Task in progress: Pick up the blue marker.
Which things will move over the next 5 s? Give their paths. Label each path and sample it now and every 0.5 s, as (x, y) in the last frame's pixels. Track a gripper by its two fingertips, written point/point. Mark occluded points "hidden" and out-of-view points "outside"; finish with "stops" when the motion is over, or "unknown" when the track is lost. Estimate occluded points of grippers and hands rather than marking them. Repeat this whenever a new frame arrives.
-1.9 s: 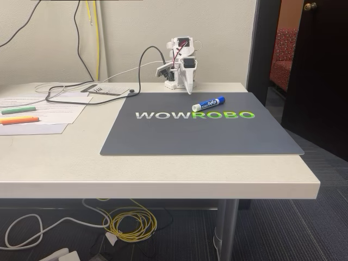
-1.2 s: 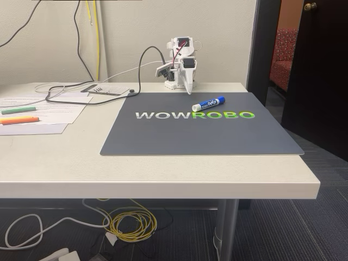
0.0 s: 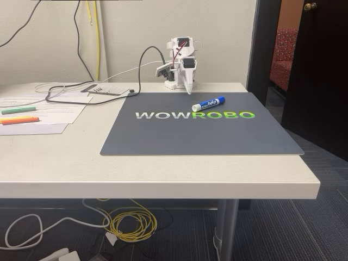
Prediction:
gripper: (189, 94)/(189, 94) (189, 94)/(189, 94) (188, 91)/(188, 91) (185, 79)/(186, 79) (184, 79)/(184, 79) (184, 80)/(184, 80) (189, 93)/(192, 93) (200, 98)/(208, 99) (203, 101)/(213, 104) (203, 105)/(215, 108) (203, 106)/(213, 109)

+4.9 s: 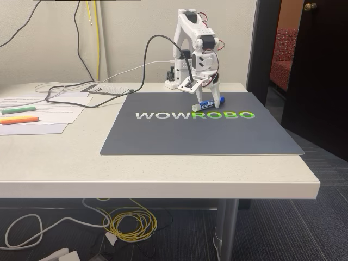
blue Expo marker: (209, 104) (207, 103) (205, 103) (204, 102) (207, 91) (210, 76) (205, 57) (199, 41) (192, 36) (188, 34) (189, 33)
gripper: (203, 106)/(214, 109) (203, 106)/(209, 108) (203, 106)/(207, 107) (203, 106)/(207, 107) (205, 96)/(208, 97) (208, 80)/(211, 80) (204, 58)/(205, 56) (198, 48)/(198, 45) (190, 41)/(190, 38) (186, 40)/(185, 37) (187, 40)/(187, 36)

